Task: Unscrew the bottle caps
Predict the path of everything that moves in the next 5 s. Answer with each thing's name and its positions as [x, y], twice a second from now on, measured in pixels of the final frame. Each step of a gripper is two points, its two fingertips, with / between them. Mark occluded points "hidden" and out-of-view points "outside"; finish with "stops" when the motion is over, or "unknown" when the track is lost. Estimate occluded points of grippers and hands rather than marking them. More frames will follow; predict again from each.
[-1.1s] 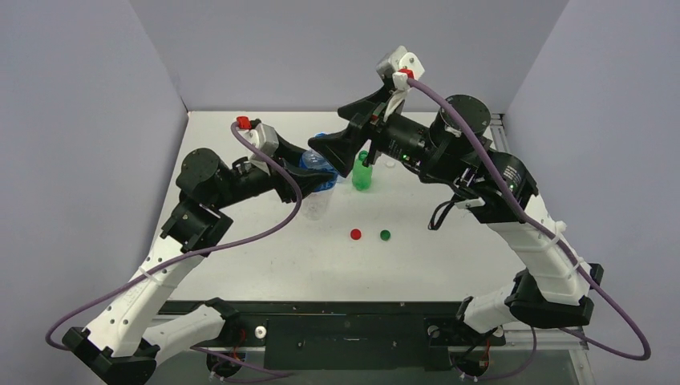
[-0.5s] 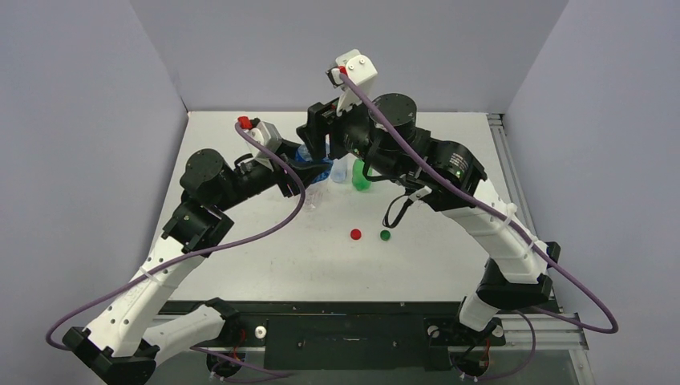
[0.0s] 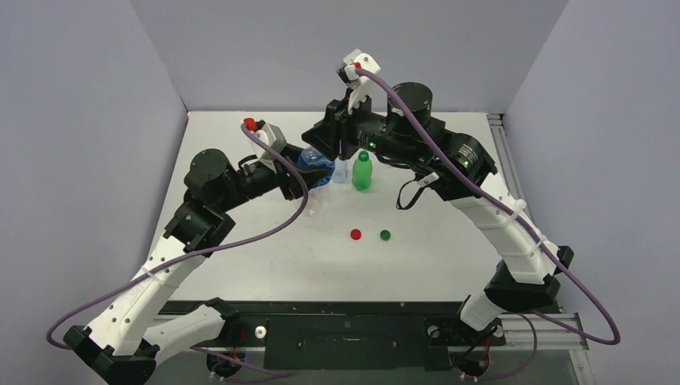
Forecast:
clear bottle with blue label: [316, 175] [320, 187] [325, 198] [327, 205] [327, 207] [326, 198] [326, 197] [325, 198] [330, 197] [335, 197] [336, 198]
robot's left gripper: [323, 157]/[329, 166] [333, 185]/[336, 195] [333, 193]/[336, 203] [333, 196]/[336, 206] [333, 202]/[336, 212] [330, 188]/[335, 197] [331, 187]/[335, 195] [332, 189]/[336, 198] [326, 177]/[340, 208] [276, 160]/[301, 180] [255, 165]/[283, 177]
robot's right gripper: [306, 134]/[312, 129] [352, 127]/[356, 122] [376, 127]/[382, 126] [398, 185]/[404, 187] [393, 192]/[413, 198] [368, 149]/[392, 148] [321, 176]/[337, 163] [319, 175]/[337, 165] [326, 174]/[332, 171] [332, 175]/[339, 171] [326, 179]/[332, 176]

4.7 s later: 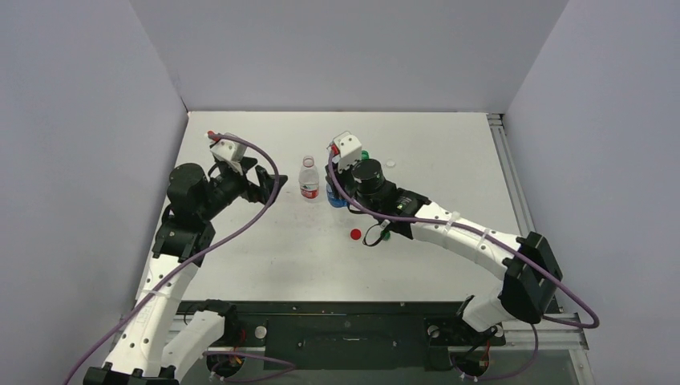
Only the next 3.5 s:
robot's left gripper: [258, 160]/[285, 174] [255, 172]/[283, 183] [246, 177]/[275, 185] [238, 181]/[267, 185] [227, 183]/[255, 184] [224, 180]/[252, 179] [228, 201]/[255, 200] [231, 199]/[259, 200]
robot's right gripper: [329, 177]/[336, 173] [325, 178]/[332, 175] [327, 180]/[349, 172] [426, 143]/[451, 150] [473, 183]/[495, 199] [470, 188]/[493, 202] stops

